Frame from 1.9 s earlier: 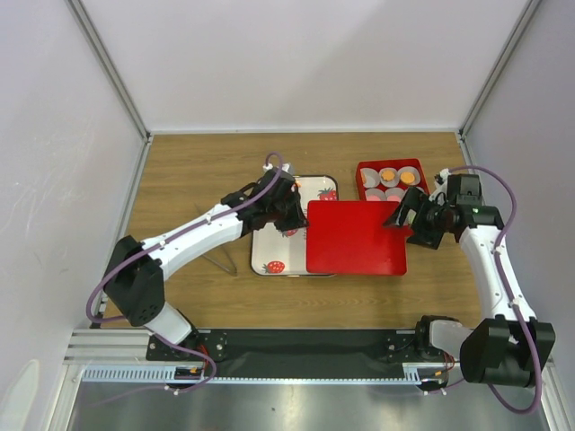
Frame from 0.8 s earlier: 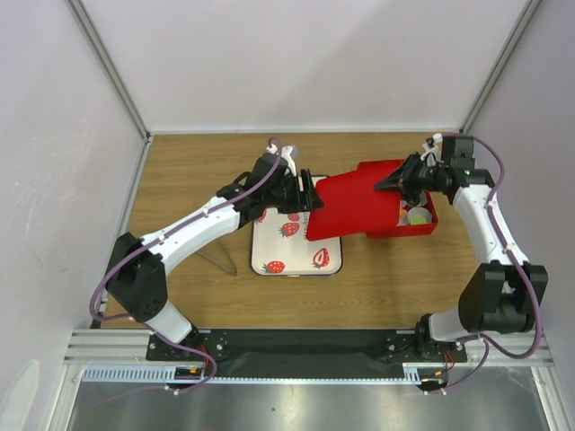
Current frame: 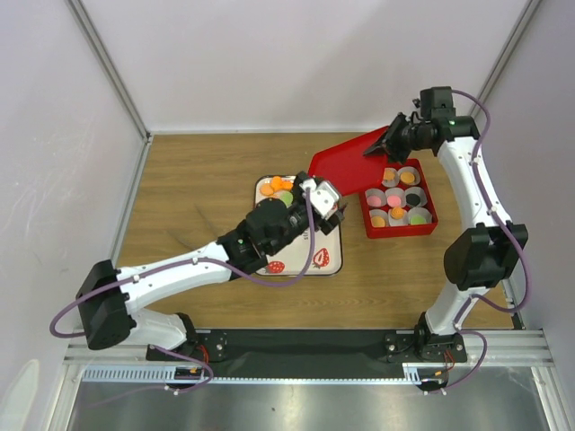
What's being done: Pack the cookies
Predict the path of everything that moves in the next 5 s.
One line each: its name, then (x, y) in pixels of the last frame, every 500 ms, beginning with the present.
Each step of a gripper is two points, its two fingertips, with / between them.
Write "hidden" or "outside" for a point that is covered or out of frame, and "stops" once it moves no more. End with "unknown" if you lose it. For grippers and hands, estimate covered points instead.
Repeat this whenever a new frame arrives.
red tin lid: (349, 164) (343, 164) (336, 166) (336, 161) (339, 156) (358, 166) (371, 178) (374, 181) (395, 173) (402, 173) (402, 182)
robot's left gripper: (324, 178)/(346, 201) (331, 177)/(350, 202) (327, 170)/(341, 186) (339, 179)/(339, 179) (340, 170)/(342, 171) (353, 178)/(354, 180) (364, 175)/(365, 176) (361, 173)/(362, 173) (375, 159)/(376, 158) (383, 164)/(384, 163) (383, 169)/(384, 168)
robot's right gripper: (366, 154)/(367, 156) (360, 148)/(362, 150) (356, 151)/(358, 153) (356, 147)/(358, 149) (356, 139)/(367, 153) (411, 126)/(431, 150) (422, 159)/(449, 176) (424, 142)/(451, 163) (423, 142)/(450, 161) (421, 148)/(447, 166) (417, 153)/(442, 170)

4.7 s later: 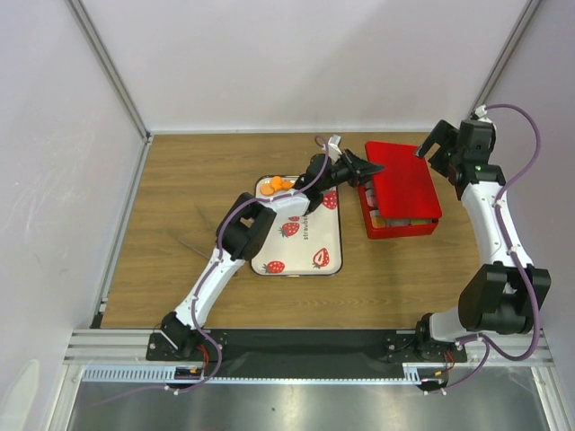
red tin lid: (402, 180) (402, 184) (402, 188) (400, 193) (398, 197) stops
robot's left gripper: (383, 169)/(384, 168) (383, 172)/(383, 171) (383, 176)/(384, 174) (376, 184)/(377, 182) (370, 187)/(371, 183) (364, 187)/(365, 183) (356, 188)/(357, 185) (354, 188)/(356, 184) (350, 179)/(354, 176) (348, 133)/(354, 130) (345, 149)/(352, 144)
robot's right gripper: (419, 150)/(445, 167) (414, 159)/(438, 176) (414, 161)/(439, 177) (416, 170)/(440, 186) (411, 176)/(435, 191) (410, 176)/(434, 192) (409, 176)/(433, 191) (409, 177)/(433, 192) (414, 173)/(440, 190) (395, 189)/(421, 206) (393, 211)/(416, 231)

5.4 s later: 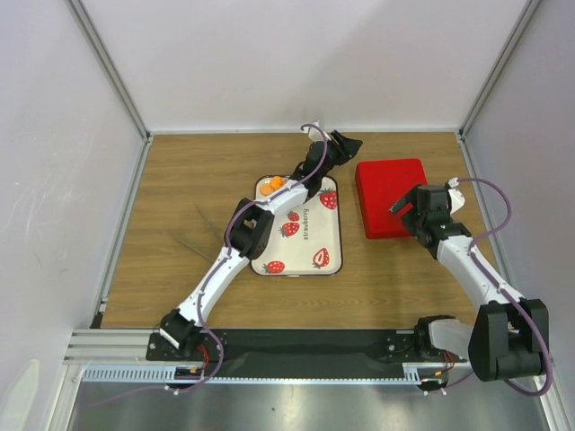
robot's left gripper: (352, 146)/(359, 142) (351, 151)/(359, 146) (352, 150)/(361, 145) (359, 155)/(368, 150) (362, 157)/(369, 154) (362, 160)/(368, 157) (361, 169)/(366, 166) (361, 179)/(366, 176) (359, 180)/(363, 177) stops
robot's right gripper: (395, 207)/(415, 229) (396, 207)/(415, 230) (394, 210)/(412, 232) (395, 209)/(412, 232) (398, 209)/(416, 232) (399, 210)/(418, 232) (406, 211)/(427, 232) (412, 212)/(435, 231) (410, 210)/(434, 227) stops

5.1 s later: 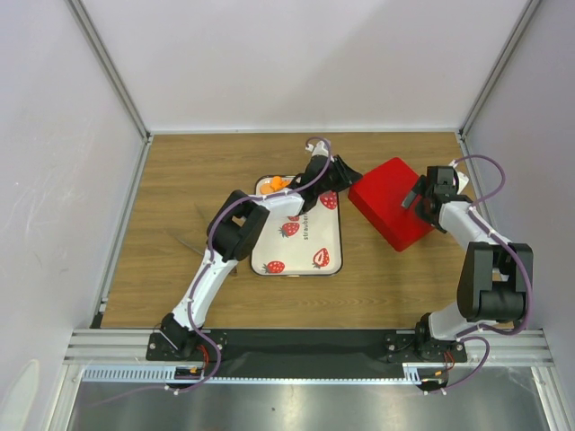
robot's left gripper: (357, 180)/(361, 178) (356, 179)/(360, 177) (351, 185)/(359, 180) (351, 186)/(358, 182) (352, 184)/(357, 181) (353, 183)/(357, 180) (352, 187)/(360, 182) (354, 188)/(360, 184) (352, 191)/(359, 185) (348, 193)/(357, 186) (345, 196)/(353, 190)
robot's right gripper: (409, 207)/(434, 224) (408, 206)/(433, 222) (407, 205)/(433, 221) (407, 206)/(431, 222) (407, 206)/(431, 222) (407, 206)/(431, 223) (407, 207)/(431, 224) (407, 210)/(431, 226) (407, 211)/(430, 228) (404, 212)/(427, 230) (404, 216)/(428, 234)

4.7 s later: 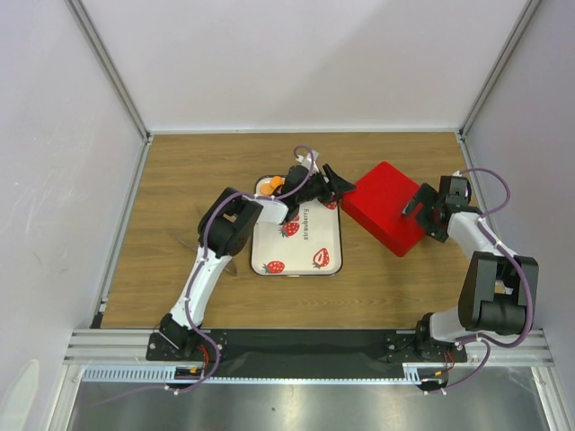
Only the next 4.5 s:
robot's left gripper: (348, 194)/(356, 188) (344, 198)/(352, 192) (348, 197)/(355, 192) (353, 193)/(359, 189) (355, 191)/(361, 188) (353, 193)/(364, 187) (350, 160)/(363, 155) (343, 163)/(355, 159) (340, 159)/(353, 155) (326, 194)/(340, 194)
robot's right gripper: (404, 214)/(427, 231) (404, 216)/(427, 233) (401, 221)/(424, 239) (401, 220)/(424, 238) (402, 219)/(424, 237) (402, 218)/(424, 236) (401, 218)/(422, 238) (399, 214)/(416, 236) (410, 207)/(427, 230) (396, 196)/(420, 213)

